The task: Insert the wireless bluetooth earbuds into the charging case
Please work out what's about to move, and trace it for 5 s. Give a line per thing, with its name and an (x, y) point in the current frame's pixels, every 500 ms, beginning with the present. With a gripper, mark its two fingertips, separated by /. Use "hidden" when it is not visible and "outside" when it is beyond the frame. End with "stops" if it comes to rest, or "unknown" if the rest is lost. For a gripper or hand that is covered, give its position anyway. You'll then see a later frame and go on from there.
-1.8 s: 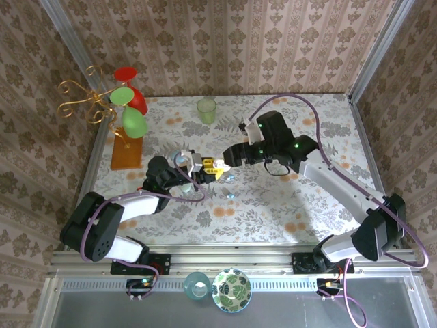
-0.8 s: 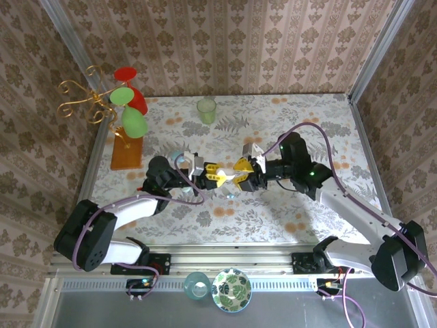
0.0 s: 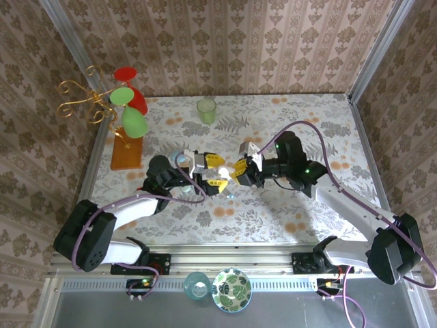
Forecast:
white earbud case: (225, 172) hidden hidden hidden hidden (235, 133) stops
mint green charging case: (186, 187) hidden hidden hidden hidden hidden hidden (205, 169) (217, 168) (224, 167) (225, 157)
robot's left gripper: (225, 162)/(227, 181) (200, 149)/(217, 167) (184, 156)/(205, 171) (174, 166)/(197, 174) (175, 189)/(191, 193) (178, 189)/(190, 191) (181, 187)/(190, 188) (201, 165)/(207, 170) (220, 166)/(224, 173) (222, 168)/(225, 175) (219, 153)/(228, 172)
robot's right gripper: (232, 175)/(232, 170) (240, 150)/(243, 150) (236, 136)/(238, 137) (239, 136)/(254, 141) (246, 146)/(263, 148) (246, 147)/(263, 148) (245, 147)/(261, 149) (239, 151)/(251, 155) (227, 165)/(235, 171) (228, 168)/(230, 169) (232, 156)/(232, 158)

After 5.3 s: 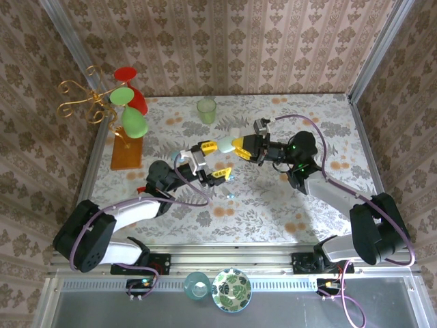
mint green charging case: (226, 144) (226, 145) (227, 145) (226, 147) (225, 151) (224, 154) (224, 159) (224, 163) (224, 163) (223, 162) (223, 160)
robot's left gripper: (221, 146)/(230, 167) (225, 141)/(231, 156) (225, 141)/(231, 154) (226, 142)/(232, 155) (227, 144)/(231, 153) (223, 147)/(226, 156) (226, 160)/(226, 168) (226, 162)/(226, 170) (226, 165)/(226, 173) (226, 165)/(226, 173) (223, 159)/(224, 167)
robot's right gripper: (233, 144)/(232, 147) (234, 145)/(233, 148) (233, 145)/(232, 148) (233, 146)/(232, 149) (233, 146)/(232, 149) (238, 151)/(243, 152) (228, 173)/(235, 157) (227, 167)/(236, 153) (229, 152)/(240, 141) (230, 153)/(241, 142) (235, 159)/(247, 145)

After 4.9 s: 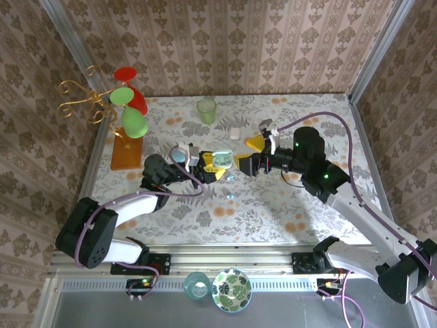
robot's left gripper: (223, 160)/(224, 168) (226, 164)/(226, 172) (227, 168)/(227, 176) (227, 165)/(227, 179) (228, 160)/(228, 176) (228, 160)/(228, 174) (228, 160)/(228, 174) (228, 163)/(228, 172) (228, 164)/(228, 171) (226, 162)/(227, 170) (221, 157)/(223, 165)
robot's right gripper: (235, 157)/(247, 143) (228, 164)/(234, 153) (227, 158)/(228, 156) (228, 159)/(228, 158) (230, 154)/(230, 153) (230, 155)/(230, 153) (229, 155)/(230, 153) (230, 154)/(230, 153) (228, 156)/(231, 151) (228, 159)/(238, 143) (261, 140)/(276, 134)

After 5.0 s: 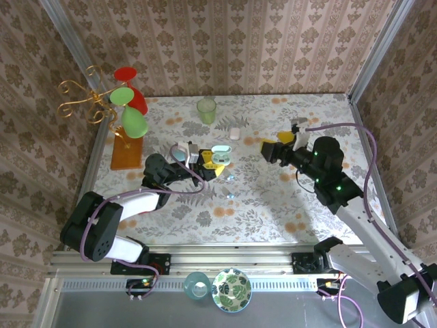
robot's right gripper: (262, 140)/(277, 135) (271, 158)/(281, 160) (277, 164)/(286, 167) (269, 165)/(278, 168) (256, 172)/(265, 173) (252, 176)/(261, 176) (251, 176)/(261, 176) (247, 182)/(256, 181) (248, 182)/(258, 181) (261, 180)/(268, 184) (260, 181)/(265, 185)

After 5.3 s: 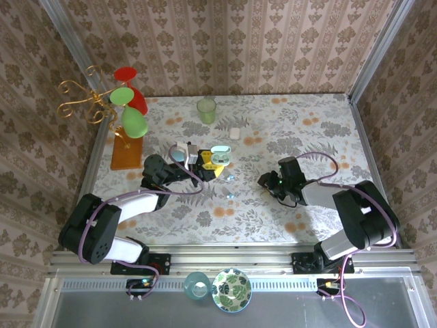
robot's right gripper: (260, 182)/(264, 186) (259, 181)/(262, 184) (258, 181)/(260, 183) (258, 181)/(261, 183) (272, 177)/(275, 178) (278, 180)/(282, 180) (266, 165)/(269, 166) (231, 150)/(235, 150) (217, 152)/(220, 151) (218, 153)/(221, 152) (212, 155)/(219, 153)

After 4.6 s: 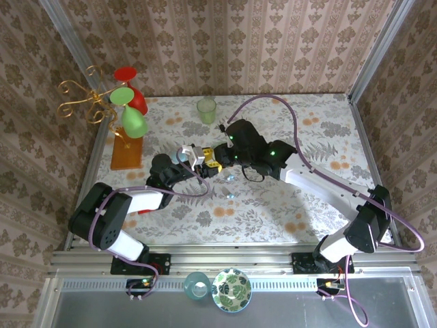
robot's right gripper: (217, 152)/(221, 152) (211, 156)/(219, 153) (222, 152)/(233, 149) (262, 149)/(273, 151) (253, 147)/(263, 149) (248, 154)/(255, 156) (246, 162)/(254, 163) (244, 159)/(252, 158) (245, 160)/(252, 157) (248, 162)/(253, 159) (249, 165)/(253, 162)

